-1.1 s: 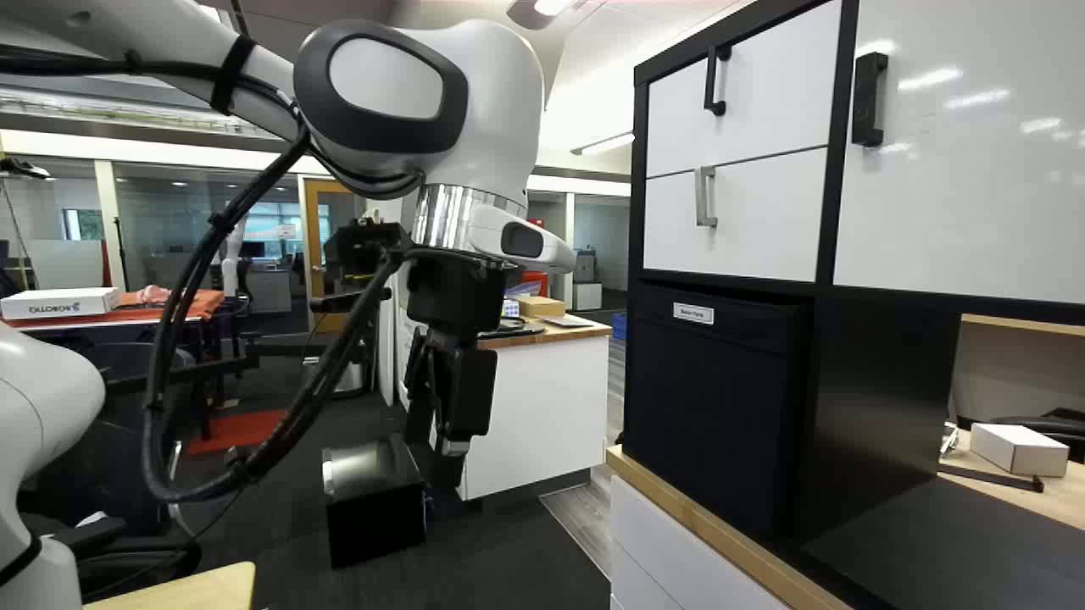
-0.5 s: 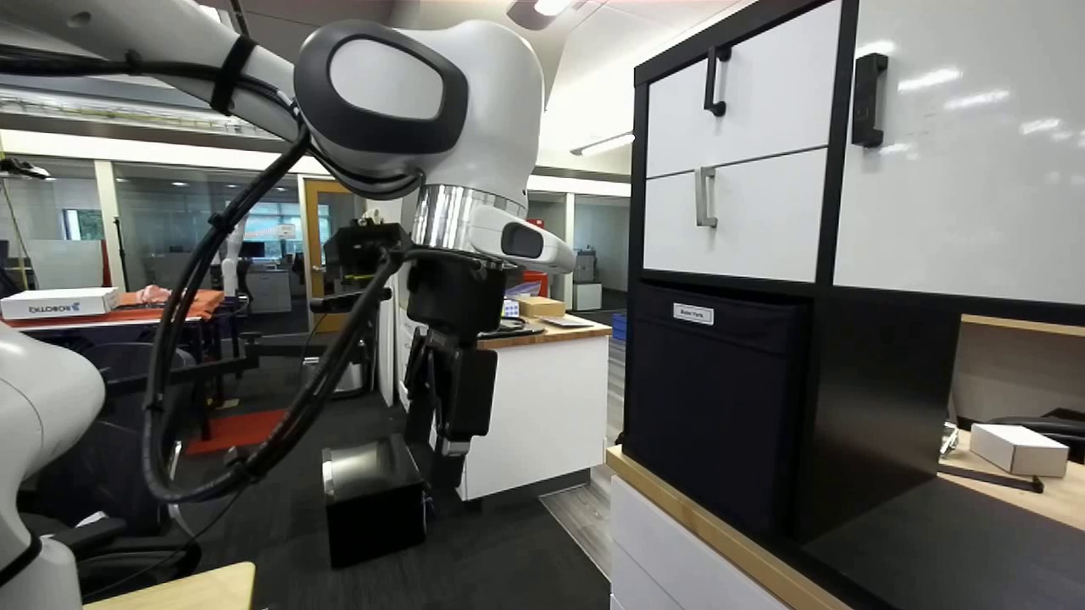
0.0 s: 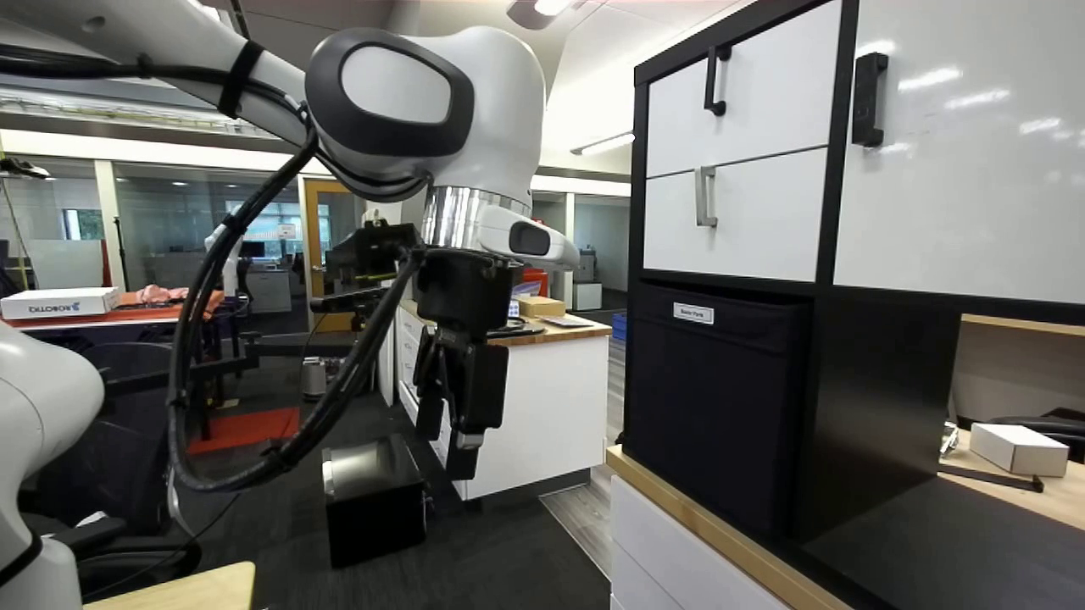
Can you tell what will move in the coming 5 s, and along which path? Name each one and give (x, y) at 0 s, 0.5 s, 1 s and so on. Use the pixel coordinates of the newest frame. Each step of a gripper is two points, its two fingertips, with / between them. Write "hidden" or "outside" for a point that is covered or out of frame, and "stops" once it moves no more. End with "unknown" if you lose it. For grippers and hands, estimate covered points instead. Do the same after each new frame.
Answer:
gripper: (460, 477)/(429, 442) (535, 443)/(490, 422) (615, 408)/(558, 399) (660, 378)/(593, 381) (661, 371)/(593, 376) (661, 369)/(594, 375) (676, 338)/(610, 352) (704, 317)/(641, 340) (724, 302)/(665, 331) (737, 285)/(681, 319) (737, 280)/(686, 315)

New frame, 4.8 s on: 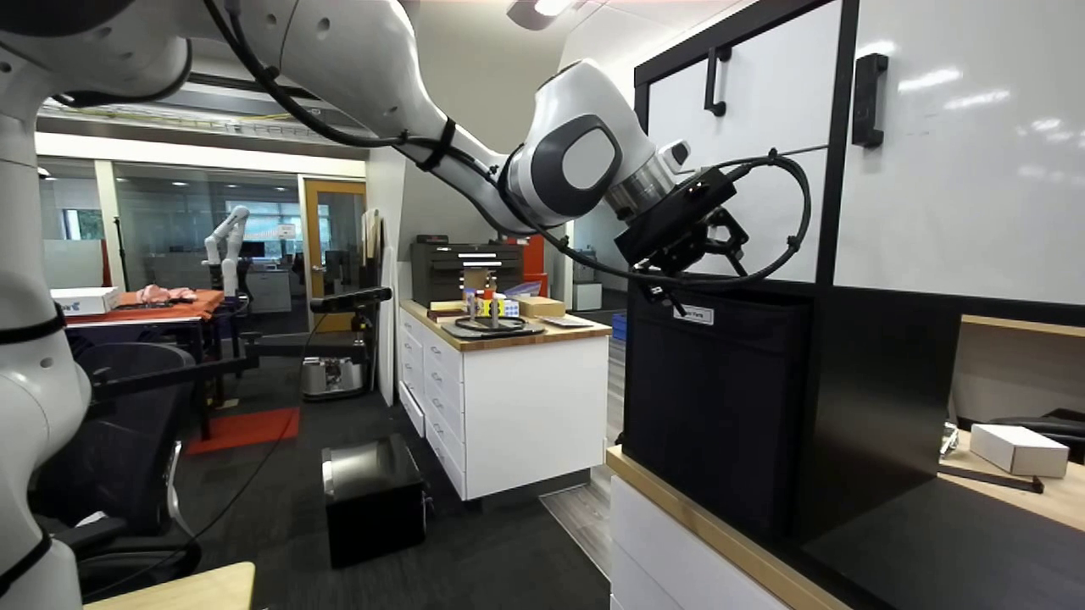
black fabric storage bin: (743, 395) (743, 395) (743, 395) (743, 395) (740, 396) (730, 402) (719, 408) (708, 414) (701, 417) stops
gripper: (739, 275)/(685, 311) (739, 301)/(688, 335) (746, 312)/(712, 336) (737, 319)/(724, 329) (725, 323)/(717, 330) (711, 326)/(702, 333) (687, 333)/(677, 341) (670, 339)/(660, 347) (657, 342)/(648, 350) (650, 344)/(640, 352) (655, 334)/(627, 356)

